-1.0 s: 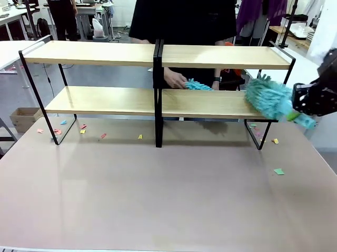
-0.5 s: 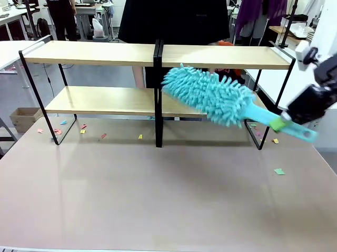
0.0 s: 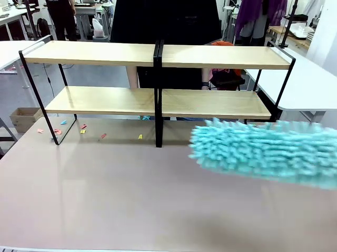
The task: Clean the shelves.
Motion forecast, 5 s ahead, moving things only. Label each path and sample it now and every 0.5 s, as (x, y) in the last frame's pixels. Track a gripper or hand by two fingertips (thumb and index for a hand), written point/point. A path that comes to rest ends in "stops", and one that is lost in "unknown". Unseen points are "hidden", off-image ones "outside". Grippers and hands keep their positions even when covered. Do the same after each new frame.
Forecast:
turquoise microfiber duster: (282, 154) (298, 140) (291, 154) (291, 153) (291, 153) (291, 153) (287, 158) (271, 151) (257, 153) (254, 159) (255, 164)
turquoise microfiber duster: (146, 115) hidden (144, 113) (145, 101) (147, 98) (147, 119) (109, 116) (81, 115) (88, 111) (117, 110) (147, 112)
yellow paper scrap: (140, 137) (140, 137) (140, 137) (140, 137) (140, 137) (138, 137) hidden hidden (68, 126) stops
red paper scrap: (103, 135) (103, 135) (103, 135) (103, 135) (103, 135) (103, 135) hidden hidden (74, 127) stops
yellow paper scrap: (83, 131) (83, 131) (83, 131) (83, 131) (83, 131) (83, 131) (76, 132) hidden (56, 130) stops
pink paper scrap: (83, 126) (83, 126) (83, 126) (83, 126) (83, 126) (83, 126) hidden hidden (72, 130) stops
blue paper scrap: (63, 122) (63, 122) (63, 122) (63, 122) (63, 122) (63, 122) (63, 122) hidden (55, 123) stops
pink paper scrap: (57, 131) (57, 131) (57, 131) (57, 131) (57, 131) (57, 131) (57, 131) hidden (50, 132) stops
left gripper: outside outside outside outside outside outside (6, 40)/(0, 52) (34, 64)/(24, 75) (42, 104)/(29, 114) (44, 127)/(44, 136) (49, 137)/(65, 149)
hand on the left: (139, 107)/(137, 113) (140, 113)/(136, 117) (138, 101)/(135, 108) (141, 78)/(137, 86) (146, 73)/(138, 79) (148, 88)/(143, 92) (125, 90)/(118, 91) (108, 90)/(100, 89) (111, 89)/(104, 88) (126, 89)/(120, 91) (142, 91)/(137, 97)
hand on the right: (201, 105)/(203, 112) (202, 113)/(205, 118) (199, 101)/(201, 107) (193, 91)/(194, 98) (199, 92)/(200, 98) (201, 91)/(202, 98) (200, 92)/(201, 98) (199, 92)/(200, 99) (198, 93)/(199, 99) (197, 95)/(199, 101) (197, 98)/(199, 104)

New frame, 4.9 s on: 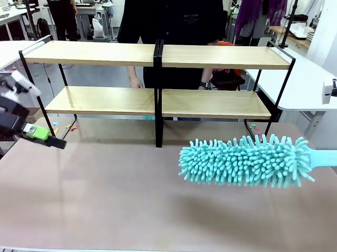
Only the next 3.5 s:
turquoise microfiber duster: (256, 162) (251, 171) (246, 172) (243, 187) (240, 193) stops
turquoise microfiber duster: (147, 111) (146, 114) hidden (146, 116) (151, 117) (164, 119) stops
left gripper: (49, 135)/(65, 145) (50, 143)/(65, 159) (47, 140)/(65, 154) stops
right gripper: outside outside (322, 172)/(325, 175) (308, 160)/(310, 166) (321, 116)/(326, 135) outside outside outside
hand on the left: (142, 88)/(137, 94) (140, 104)/(136, 109) (141, 115)/(137, 119) (142, 108)/(139, 114) (150, 103)/(147, 110) (157, 105)/(155, 111) stops
hand on the right: (197, 97)/(199, 103) (198, 105)/(200, 111) (202, 115)/(205, 120) (202, 107)/(204, 114) (202, 102)/(203, 109) (213, 103)/(214, 109) stops

